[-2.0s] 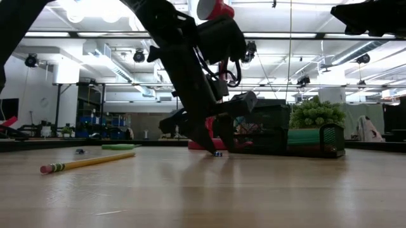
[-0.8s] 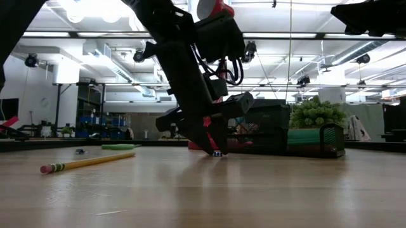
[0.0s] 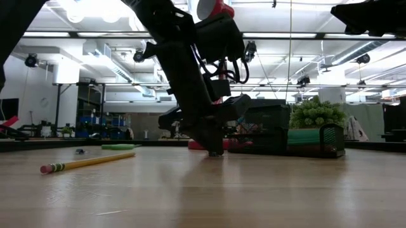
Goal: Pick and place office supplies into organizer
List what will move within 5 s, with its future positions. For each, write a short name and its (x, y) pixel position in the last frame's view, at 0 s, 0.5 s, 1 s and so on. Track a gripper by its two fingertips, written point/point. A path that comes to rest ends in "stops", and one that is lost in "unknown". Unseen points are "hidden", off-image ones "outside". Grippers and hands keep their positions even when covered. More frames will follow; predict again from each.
robot's left gripper: (220, 159)/(223, 159) (220, 159)/(223, 159) (228, 149)/(238, 149) (226, 122)/(220, 126) (217, 136)/(206, 144) (222, 135)/(209, 141) (222, 151)/(207, 158) (228, 152)/(213, 159) (223, 173)/(206, 178) (216, 178)/(209, 180) (218, 176)/(212, 178)

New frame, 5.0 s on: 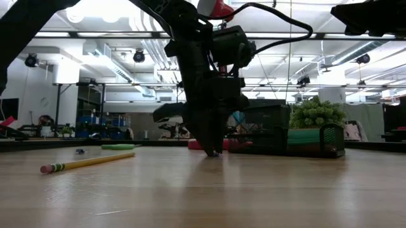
small blue binder clip: (216, 154) (216, 154) (219, 147) (222, 141) (227, 134) (240, 125) (246, 122) (247, 123) hidden hidden hidden
robot's left gripper: (218, 176)/(212, 178) (218, 177)/(216, 178) (229, 164)/(227, 165) (231, 149)/(229, 150) (241, 127)/(239, 128) (249, 118)/(248, 119) (251, 118)/(250, 119) (254, 117)/(250, 123) (253, 103)/(249, 112) (223, 92)/(224, 94) (150, 98)/(149, 101)

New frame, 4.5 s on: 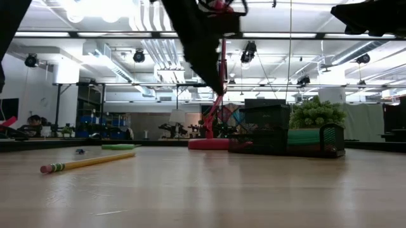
robot's left gripper: (223, 92)/(224, 94) (150, 98)/(149, 101) (106, 99)/(112, 102) (80, 124)/(92, 124) (70, 140)/(82, 142) (76, 149)/(88, 150) (78, 156)/(91, 157) (76, 155)/(87, 155) (78, 156)/(90, 156) (75, 162)/(82, 163) (77, 162)/(79, 163)

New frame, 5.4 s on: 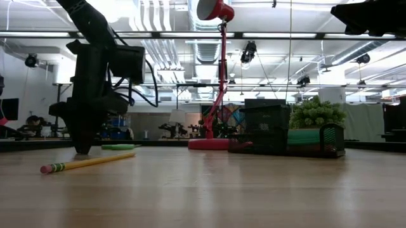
small dark binder clip: (82, 151) (108, 142) (179, 106) (200, 112) (221, 117) (242, 122) (242, 125) (242, 129) hidden hidden hidden
robot's left gripper: (85, 154)/(87, 154) (112, 145)/(114, 145) (183, 105)/(184, 102) (212, 101)/(214, 99) (246, 114)/(247, 112) (244, 120)/(245, 118) (244, 129)/(246, 128) (243, 130)/(246, 129) (244, 128)/(248, 127) (245, 128)/(249, 126) (242, 130)/(253, 124)

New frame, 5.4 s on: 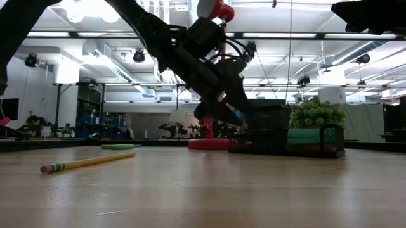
robot's left gripper: (245, 122)/(256, 113) (245, 112)/(255, 102) (222, 108)/(233, 90) (155, 108)/(165, 85) (58, 95)/(16, 57) (0, 96)/outside outside outside outside outside outside

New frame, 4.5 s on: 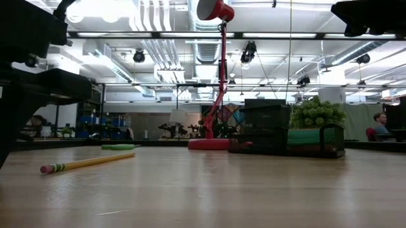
gray pen: hidden hidden hidden hidden hidden (13, 54) (84, 45) (159, 41) (222, 37) (247, 30) (266, 26)
robot's left gripper: outside outside outside outside outside outside (97, 8)/(96, 8) outside outside outside outside

